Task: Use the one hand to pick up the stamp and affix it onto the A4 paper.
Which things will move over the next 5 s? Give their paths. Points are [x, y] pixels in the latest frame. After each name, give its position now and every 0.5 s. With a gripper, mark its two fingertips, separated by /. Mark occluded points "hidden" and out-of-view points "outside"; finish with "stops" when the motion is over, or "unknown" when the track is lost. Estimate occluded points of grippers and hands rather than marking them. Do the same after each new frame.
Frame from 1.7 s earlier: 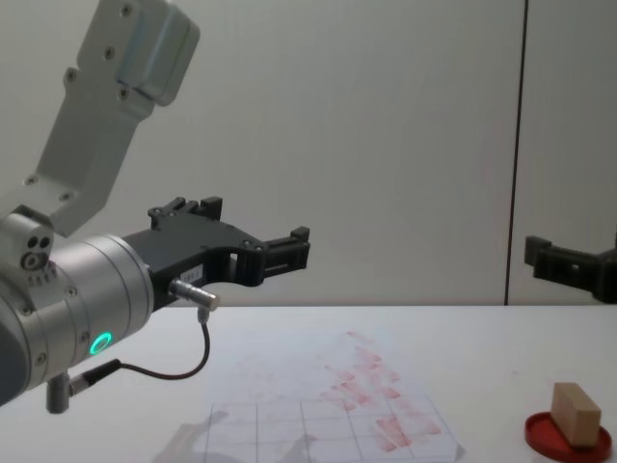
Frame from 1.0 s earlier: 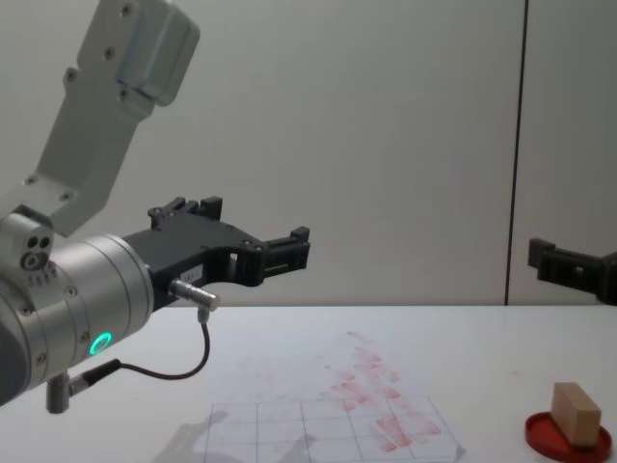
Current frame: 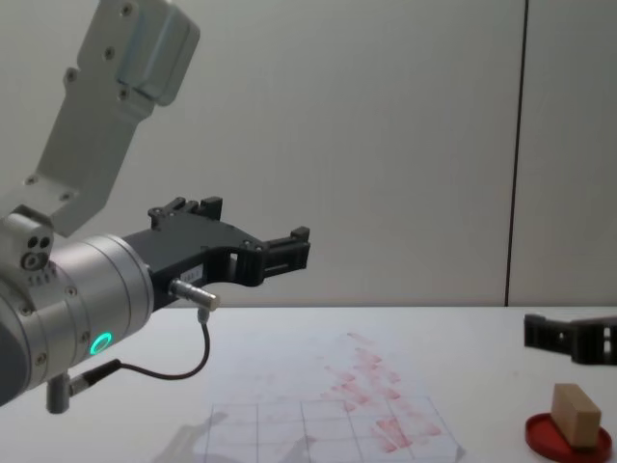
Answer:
wooden block stamp: [576, 414] [576, 414] [574, 414] [573, 414] [580, 420] [582, 426] [565, 400] [532, 350] [492, 357] [452, 365] [426, 373]
round red ink pad: [568, 439] [568, 439] [568, 439] [568, 439] [570, 440] [571, 443] [559, 438] [544, 428] stops
right gripper: [530, 330]/[614, 329] [527, 366]/[608, 367] [536, 387]/[596, 387] [550, 400]/[581, 398] [559, 405]/[588, 403] [563, 409]/[592, 408] [549, 382]/[577, 381] [518, 331]/[545, 329] [478, 339]/[504, 336] [437, 346]/[462, 342] [411, 354]/[436, 350]

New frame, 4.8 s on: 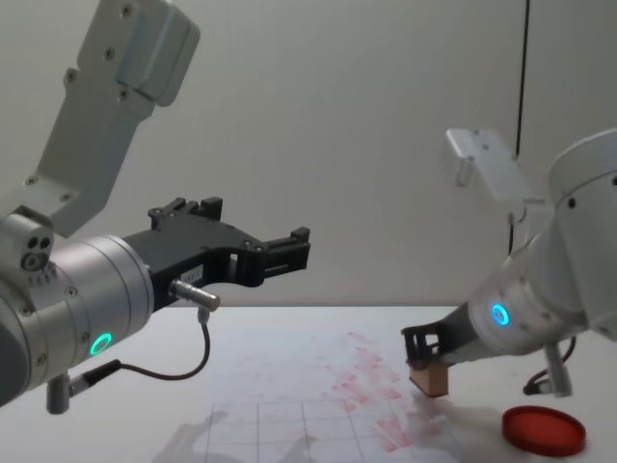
wooden block stamp: [428, 369] [423, 377] [418, 386] [413, 394] [417, 332] [422, 270] [433, 226] [474, 258] [528, 307] [557, 347] [550, 371]
round red ink pad: [544, 430] [546, 435] [548, 439] [550, 444] [547, 439] [544, 434] stops
right gripper: [413, 350]/[438, 346] [408, 359]/[433, 355] [404, 368]/[428, 364] [399, 377]/[423, 372] [404, 316]/[428, 312] [408, 255]/[433, 251] [420, 213]/[445, 209] [462, 243]/[487, 238] [514, 297]/[540, 291] [543, 341]/[570, 333] [538, 369]/[565, 360]

